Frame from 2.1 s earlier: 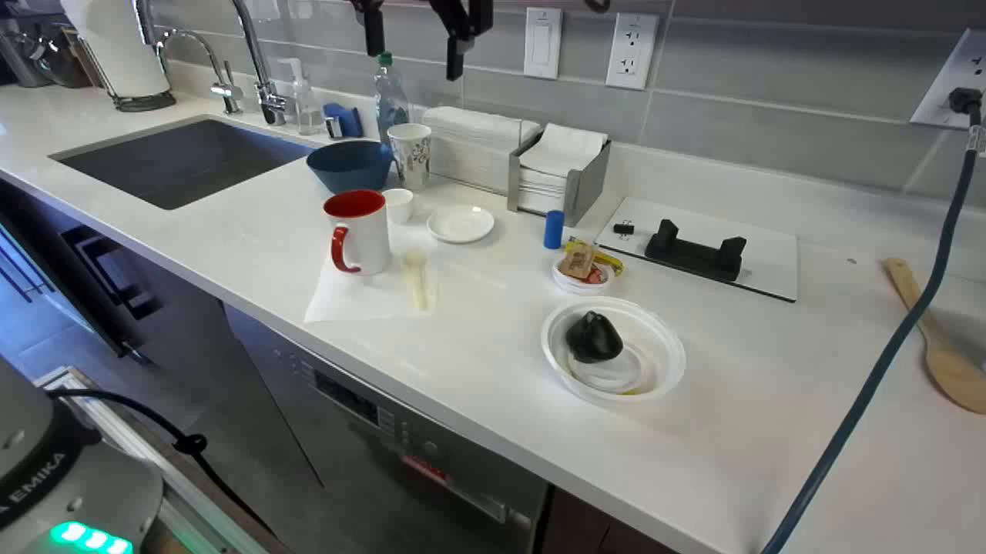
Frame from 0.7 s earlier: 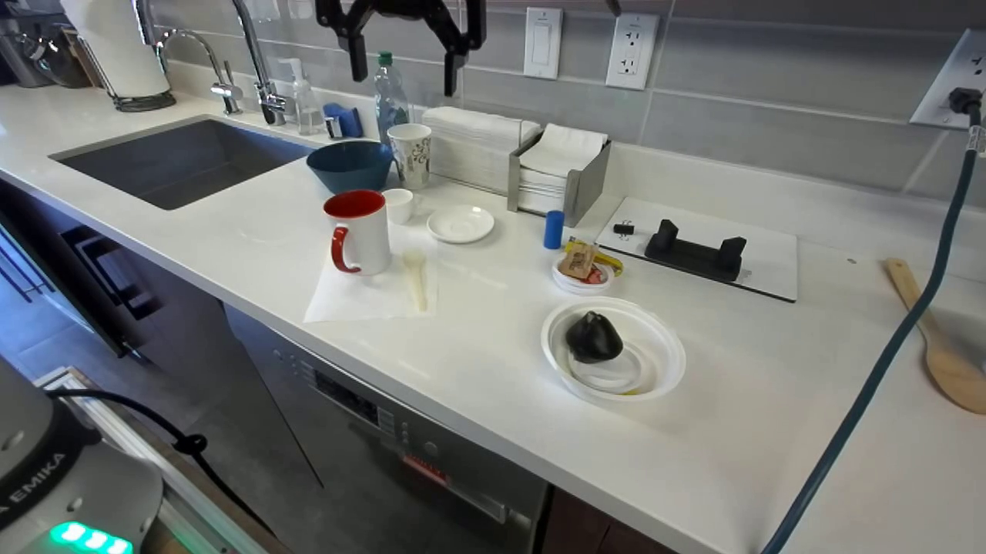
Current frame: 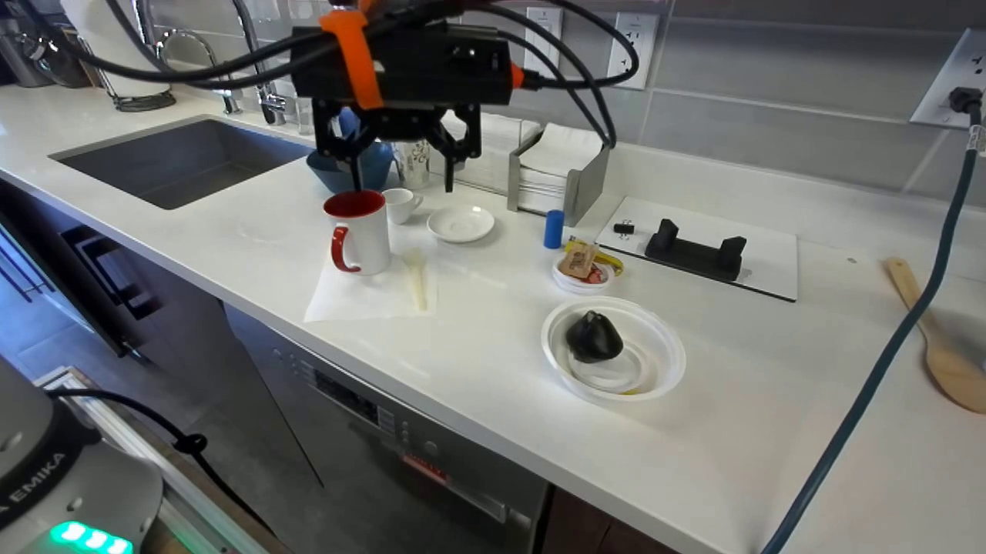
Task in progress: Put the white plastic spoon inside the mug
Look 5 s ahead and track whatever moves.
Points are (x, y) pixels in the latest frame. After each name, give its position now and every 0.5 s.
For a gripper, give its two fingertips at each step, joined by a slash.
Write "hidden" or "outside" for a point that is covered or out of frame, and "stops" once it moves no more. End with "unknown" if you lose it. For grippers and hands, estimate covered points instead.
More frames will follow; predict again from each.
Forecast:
gripper: (446, 187)/(364, 187) (449, 183)/(367, 184) (448, 221)/(372, 227) (456, 260)/(387, 268) (453, 275)/(388, 284) (443, 284)/(381, 295) (428, 287)/(391, 296) (417, 283)/(395, 289) (424, 278)/(395, 286) (423, 284)/(406, 289) (424, 289)/(415, 292)

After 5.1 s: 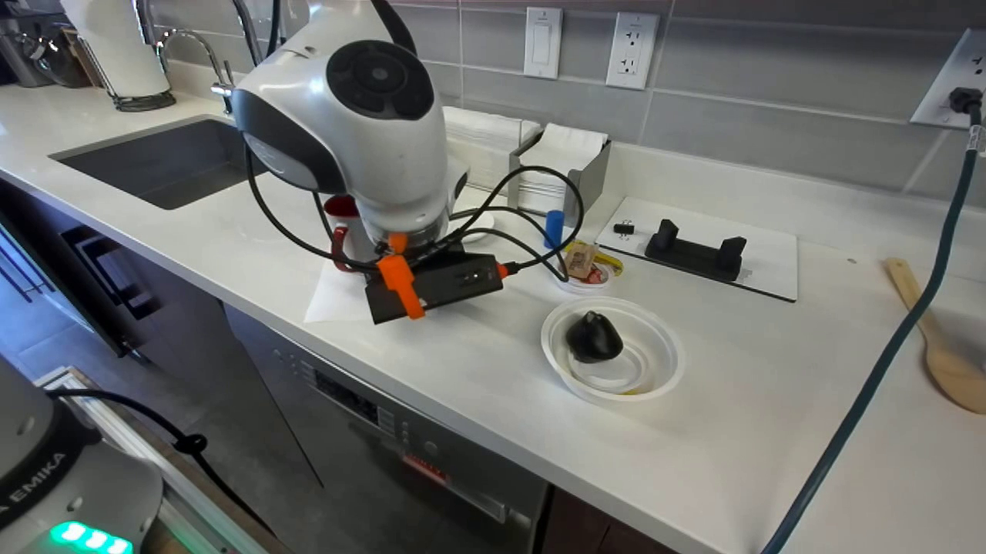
white plastic spoon: hidden hidden (425, 205) (410, 161) (370, 124) (352, 124) (357, 153) (352, 169) (351, 197) (357, 232) (357, 232)
gripper: (423, 290)/(416, 292) (424, 275)/(417, 277) (431, 223)/(424, 225) (426, 182)/(419, 185) (381, 149)/(373, 152) (373, 152)/(365, 155) (376, 178)/(368, 182) (370, 200)/(362, 203) (368, 198)/(348, 206) (375, 148)/(322, 170) (407, 94)/(322, 113)

